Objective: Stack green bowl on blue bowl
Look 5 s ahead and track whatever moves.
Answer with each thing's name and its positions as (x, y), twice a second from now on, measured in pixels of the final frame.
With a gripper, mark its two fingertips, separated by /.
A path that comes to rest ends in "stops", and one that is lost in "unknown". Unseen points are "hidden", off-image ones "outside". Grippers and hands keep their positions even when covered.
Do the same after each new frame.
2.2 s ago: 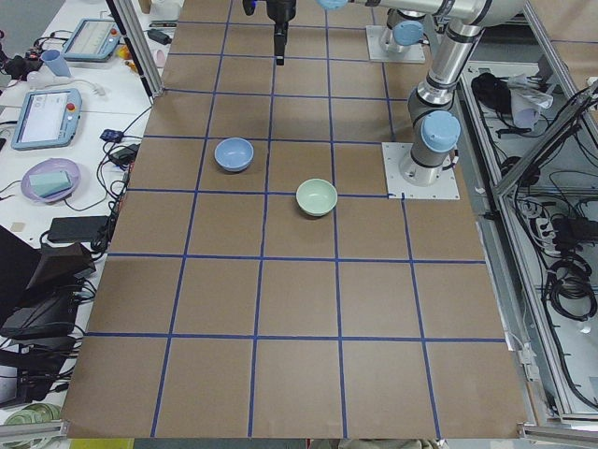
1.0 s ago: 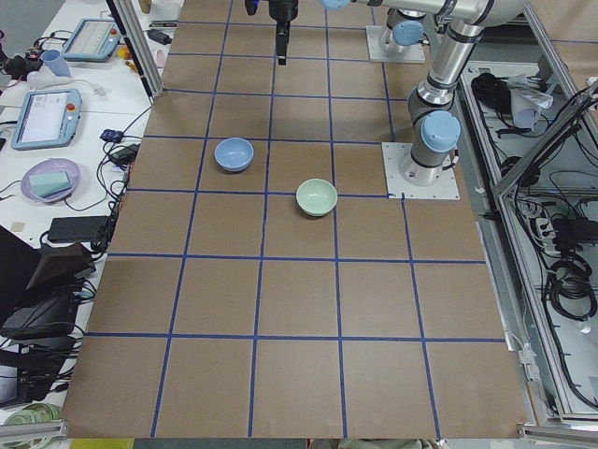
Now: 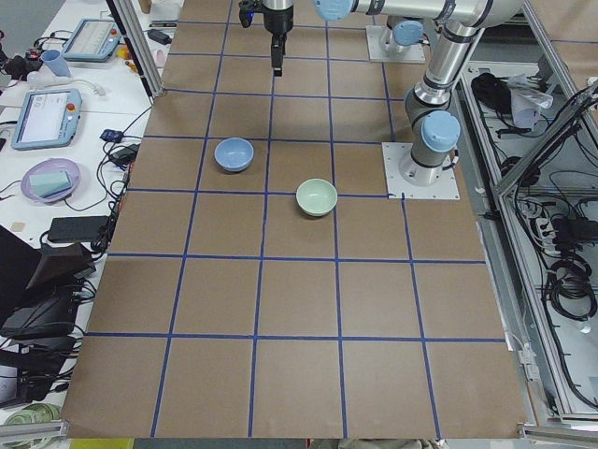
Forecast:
black two-finger gripper: (278, 76)/(278, 65) (279, 121)/(279, 109) (281, 165)/(282, 152) (288, 194)/(289, 179) (299, 208)/(300, 192) (310, 222)/(310, 206) (315, 230)/(315, 213) (316, 230)/(316, 213) (316, 225)/(316, 215) stops

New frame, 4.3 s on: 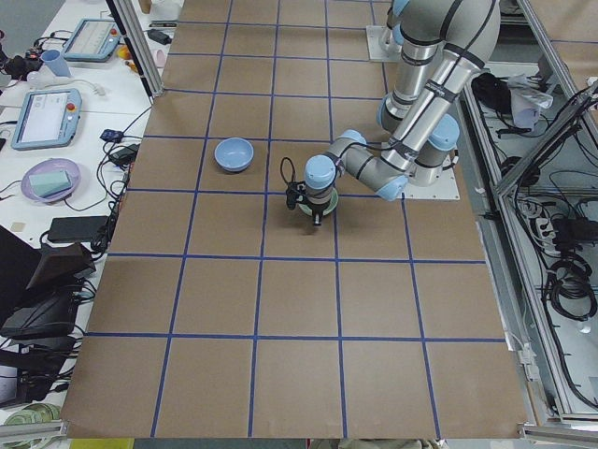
green bowl: (318, 198) (317, 198) (317, 197) (313, 193) (307, 187) (297, 178) (278, 161) (260, 145) (250, 142) (242, 142) (233, 142)
black two-finger gripper: (317, 223)/(317, 216) (316, 222)/(316, 216) (315, 221)/(315, 215) (311, 218)/(311, 213) (303, 214)/(303, 208) (292, 205)/(292, 200) (274, 189)/(274, 183) (256, 172)/(256, 167) (247, 169)/(247, 164) (239, 168)/(239, 163) (231, 168)/(231, 163)

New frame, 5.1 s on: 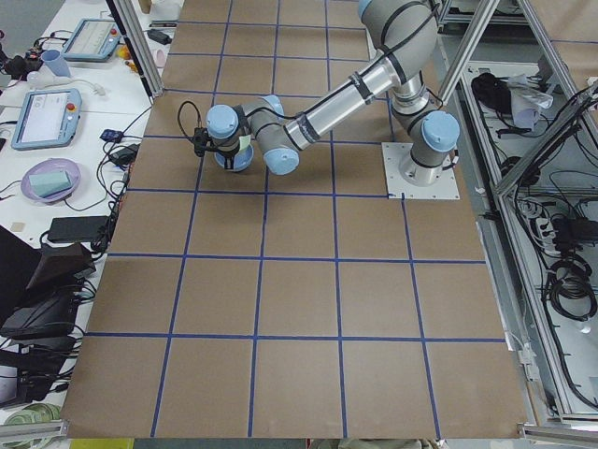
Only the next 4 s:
black two-finger gripper: (230, 167)/(230, 163) (228, 169)/(229, 162) (226, 171)/(228, 162) (232, 155)/(233, 146) (238, 136)/(240, 125) (245, 116)/(246, 105) (259, 100)/(260, 89) (272, 83)/(273, 73) (285, 67)/(286, 58)

